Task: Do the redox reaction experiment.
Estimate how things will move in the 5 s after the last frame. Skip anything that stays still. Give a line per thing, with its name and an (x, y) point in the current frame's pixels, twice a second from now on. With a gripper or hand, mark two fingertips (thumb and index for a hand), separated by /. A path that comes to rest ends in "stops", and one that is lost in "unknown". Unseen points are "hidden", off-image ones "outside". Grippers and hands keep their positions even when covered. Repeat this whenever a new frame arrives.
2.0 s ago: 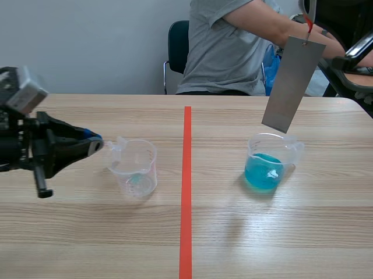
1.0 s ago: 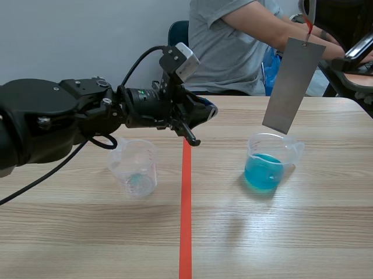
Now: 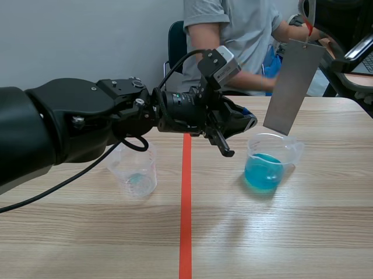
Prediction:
metal plate with red tag: (294, 86) (294, 86) (294, 86) (295, 87) (295, 88) (295, 87) (272, 79) (235, 67) (164, 55) (148, 79) (131, 102)
hand on the right: (330, 46)/(340, 47) (330, 51)/(337, 48) (329, 48)/(338, 48) (325, 46)/(337, 49) (325, 47)/(337, 49) (328, 48)/(338, 48) (329, 47)/(344, 49) (328, 47)/(354, 52) (326, 48)/(348, 46) outside outside
robot's left gripper: (252, 117)/(252, 117) (252, 117)/(252, 117) (251, 116)/(251, 116) (224, 110)/(224, 110) (90, 123)/(90, 123) outside outside outside stops
robot's right gripper: (305, 5)/(307, 3) (305, 5)/(307, 3) (305, 5)/(307, 3) (305, 7)/(307, 6) (305, 7)/(307, 6) (305, 8)/(307, 7) outside outside outside outside (91, 25)/(92, 24)

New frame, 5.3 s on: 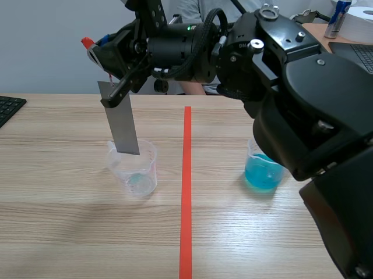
metal plate with red tag: (121, 117) (127, 135) (132, 151) (129, 158) (124, 171) stops
robot's left gripper: outside outside outside outside outside outside outside outside outside outside/(2, 198) outside/(15, 189)
robot's right gripper: (94, 53)/(95, 52) (111, 88)/(112, 87) (109, 109)/(109, 108) (105, 124)/(114, 109) (66, 183)/(91, 129) (43, 163)/(82, 109) (121, 128)/(167, 83) (195, 137)/(243, 95) (216, 163)/(265, 119) (224, 153)/(273, 113) (224, 154)/(273, 114)

